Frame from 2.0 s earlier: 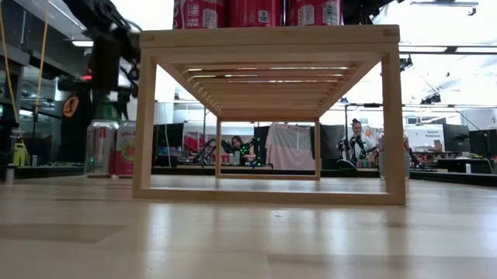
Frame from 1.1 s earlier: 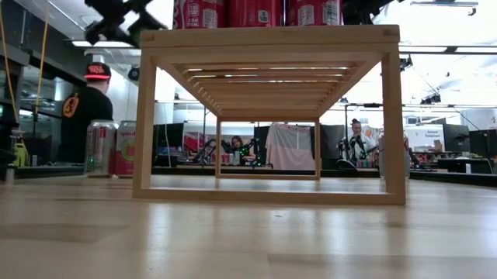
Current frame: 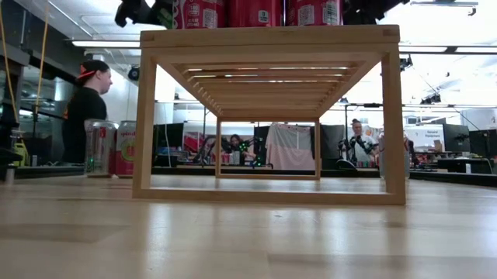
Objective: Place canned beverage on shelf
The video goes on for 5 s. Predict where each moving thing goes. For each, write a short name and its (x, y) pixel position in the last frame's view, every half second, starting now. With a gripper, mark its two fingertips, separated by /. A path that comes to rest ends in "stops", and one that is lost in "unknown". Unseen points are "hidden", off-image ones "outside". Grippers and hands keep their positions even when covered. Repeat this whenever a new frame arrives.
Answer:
robot's left gripper: (170, 22)/(180, 13) (175, 18)/(184, 9) (178, 18)/(186, 9) (218, 17)/(225, 6) (249, 8)/(257, 0) (250, 12)/(256, 4) (256, 18)/(262, 9) (251, 9)/outside (240, 20)/(250, 4) (249, 8)/outside (246, 2)/outside
robot's right gripper: (317, 43)/(317, 43) (322, 50)/(322, 50) (324, 51)/(324, 51) (318, 47)/(318, 48) outside/(308, 13) (270, 22)/(275, 34) (258, 35)/(265, 46) (273, 43)/(278, 47) (304, 38)/(311, 45) (272, 27)/(288, 35) (245, 19)/(263, 26)

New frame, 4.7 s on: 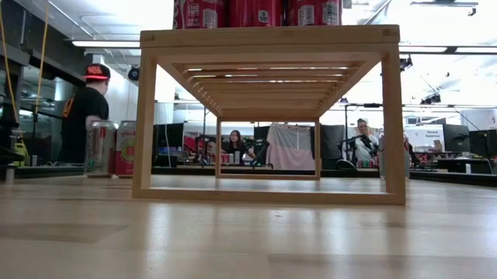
robot's left gripper: (248, 5)/outside outside outside outside outside outside outside outside outside outside (231, 6)/outside
robot's right gripper: (258, 31)/(275, 37) (244, 16)/(261, 25) (241, 12)/(258, 22) (244, 20)/(264, 30) outside/(274, 10) outside outside/(252, 3) outside outside/(244, 2) outside/(246, 0) outside/(293, 12)

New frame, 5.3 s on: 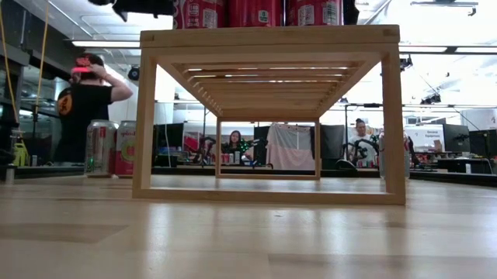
robot's left gripper: (221, 15)/outside (211, 18)/outside (211, 18)/outside (211, 18)/outside (211, 18)/outside (211, 18)/outside (211, 18)/outside (211, 22)/(213, 1) stops
robot's right gripper: outside/(300, 19) (274, 7)/(278, 36) (274, 1)/(277, 36) (278, 6)/(280, 42) (287, 28)/(289, 59) (289, 31)/(290, 61) (289, 31)/(290, 61) (296, 16)/(292, 53) outside/(314, 24) outside/(311, 13) (312, 46)/(313, 49)

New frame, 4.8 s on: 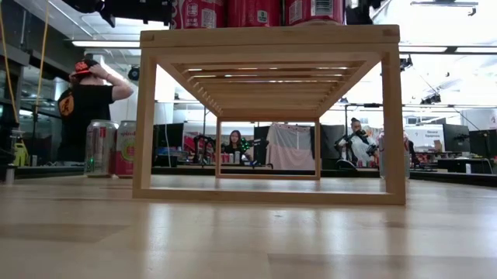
robot's right gripper: (309, 8)/(314, 32) (310, 57)/(310, 57) (308, 47)/(308, 47) (302, 34)/(302, 34) (304, 28)/(304, 28) (310, 28)/(310, 28) (303, 16)/(303, 16) (292, 17)/(292, 17) (298, 8)/(298, 8) outside outside

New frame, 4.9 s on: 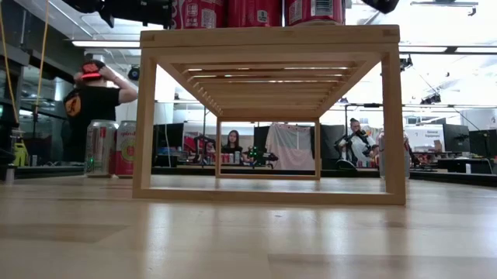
robot's left gripper: (210, 28)/(214, 7) (210, 28)/(214, 7) (203, 14)/outside outside outside outside outside (188, 11)/outside outside outside outside
robot's right gripper: outside outside outside outside (330, 4)/(330, 4) (330, 5)/(330, 5) (317, 19)/(329, 36) (323, 41)/(344, 59) (336, 55)/(352, 71) stops

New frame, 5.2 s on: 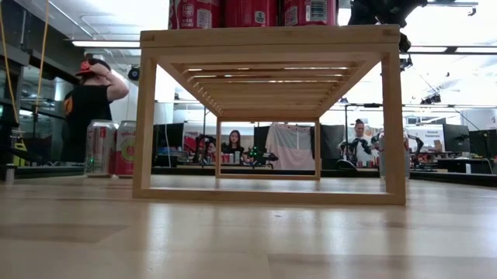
robot's left gripper: outside outside outside outside outside outside outside outside outside (233, 16)/outside (244, 27)/(251, 11)
robot's right gripper: (337, 57)/(353, 72) (338, 57)/(354, 72) (338, 57)/(354, 72) (338, 58)/(355, 73) (338, 58)/(355, 73) (339, 54)/(353, 73) outside outside outside (281, 17)/(290, 8) (261, 34)/(264, 14)

